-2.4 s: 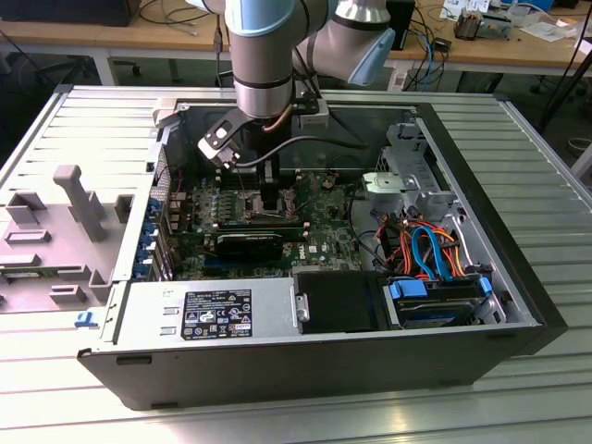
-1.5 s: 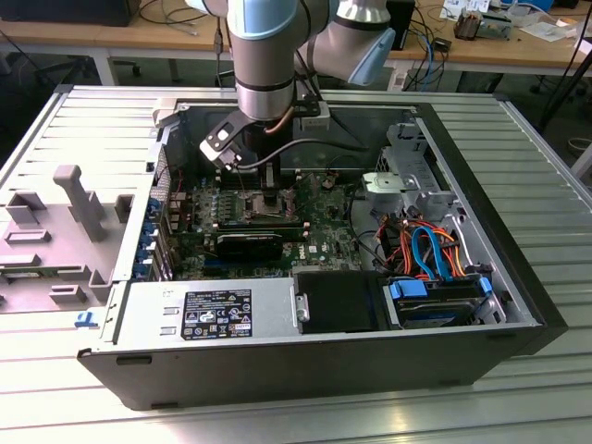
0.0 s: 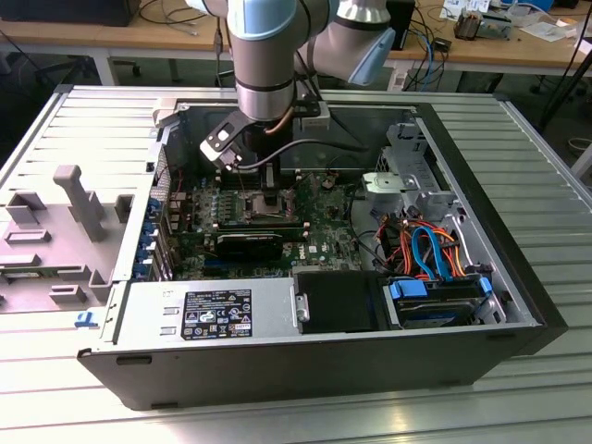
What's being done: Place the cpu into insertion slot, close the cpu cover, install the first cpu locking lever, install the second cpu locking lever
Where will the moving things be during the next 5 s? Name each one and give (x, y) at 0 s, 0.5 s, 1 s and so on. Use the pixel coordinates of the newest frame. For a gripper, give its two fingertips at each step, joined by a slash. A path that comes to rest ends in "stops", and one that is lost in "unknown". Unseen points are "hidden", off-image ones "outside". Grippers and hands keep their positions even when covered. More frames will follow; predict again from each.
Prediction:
gripper: (271, 202)/(271, 202) (271, 191)/(271, 191) (271, 184)/(271, 183) (266, 184)/(266, 184) (266, 184)/(266, 184) (266, 184)/(266, 184) (267, 184)/(267, 184) (269, 184)/(269, 184) (272, 184)/(272, 184) (275, 184)/(275, 184) (277, 184)/(277, 184)

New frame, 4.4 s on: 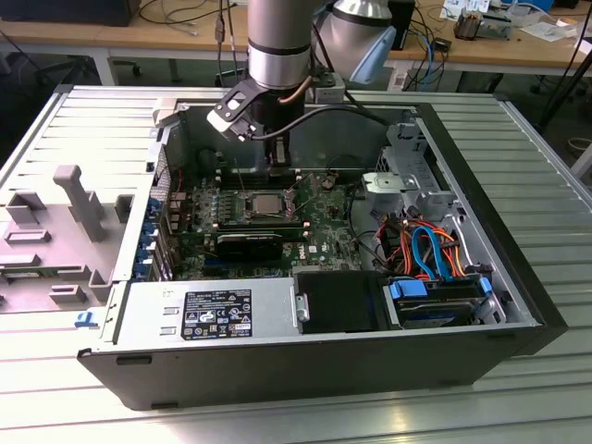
gripper: (274, 184)/(274, 184) (276, 184)/(276, 184) (280, 184)/(280, 183) (283, 183)/(283, 183) (285, 183)/(285, 183) (288, 183)/(287, 183) (290, 183)/(290, 183) (293, 183)/(293, 183) stops

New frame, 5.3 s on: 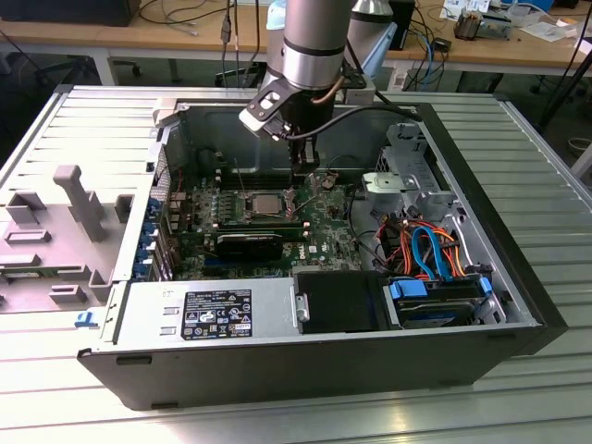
gripper: (297, 184)/(297, 183) (298, 184)/(298, 184) (300, 184)/(300, 184) (302, 184)/(302, 184) (305, 184)/(305, 184) (307, 184)/(307, 184) (309, 184)/(309, 184) (312, 184)/(312, 184) (314, 184)/(314, 184) (315, 179)/(315, 179) (320, 179)/(320, 179)

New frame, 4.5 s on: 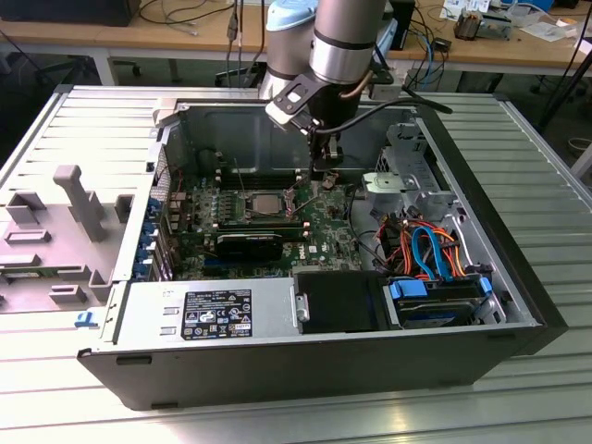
gripper: (315, 179)/(315, 179) (320, 179)/(320, 179) (326, 180)/(326, 180) stops

